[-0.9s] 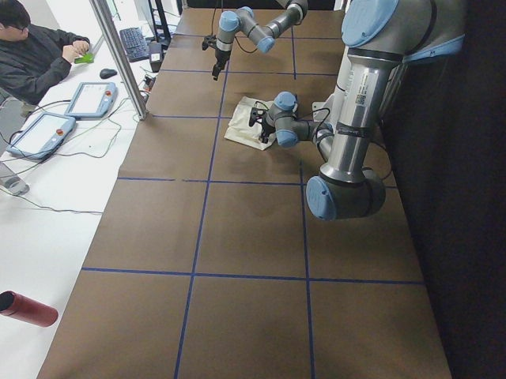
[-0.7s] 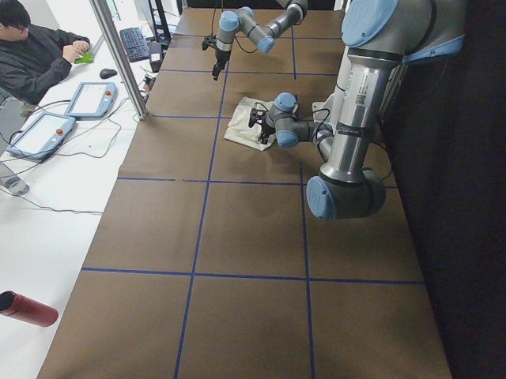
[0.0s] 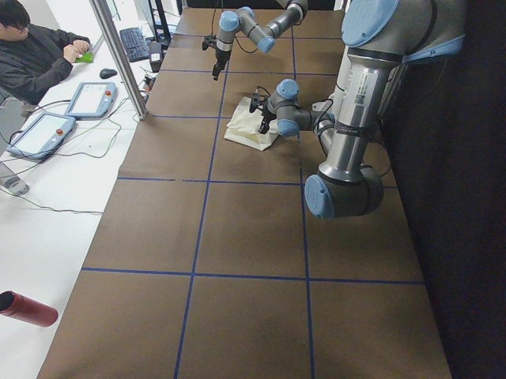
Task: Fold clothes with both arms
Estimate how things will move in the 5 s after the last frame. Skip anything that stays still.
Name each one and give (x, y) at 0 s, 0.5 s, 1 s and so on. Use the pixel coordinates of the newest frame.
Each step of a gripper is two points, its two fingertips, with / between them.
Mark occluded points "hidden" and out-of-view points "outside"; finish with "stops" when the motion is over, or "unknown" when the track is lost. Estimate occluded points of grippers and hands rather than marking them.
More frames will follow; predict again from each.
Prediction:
robot's left gripper: (259, 131)/(262, 118) (259, 129)/(261, 113) (260, 137)/(262, 121) (260, 142)/(262, 126) (260, 138)/(262, 122) (249, 128)/(253, 112) (235, 126)/(242, 112) (214, 165)/(228, 151) (211, 245)/(228, 223) (238, 289)/(248, 261) (244, 291)/(253, 262)
robot's right gripper: (216, 81)/(222, 71) (216, 80)/(222, 70) (216, 81)/(222, 71) (217, 81)/(223, 71) (217, 81)/(223, 71) (219, 79)/(224, 69) (224, 51)/(224, 40) (237, 23)/(236, 13) (255, 7)/outside (268, 8)/(266, 1) (270, 7)/outside

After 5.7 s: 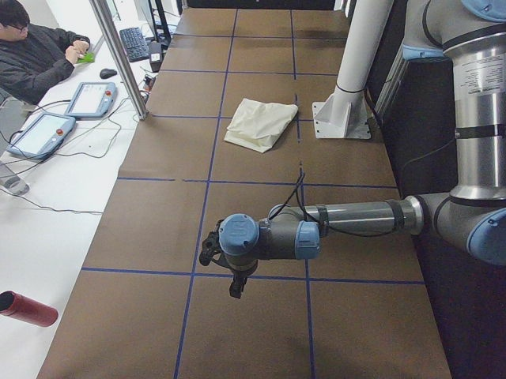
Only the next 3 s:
robot's left gripper: (241, 289)/(250, 260) (234, 285)/(245, 257) (215, 284)/(227, 256) (210, 290)/(222, 261) (212, 292)/(223, 263) stops

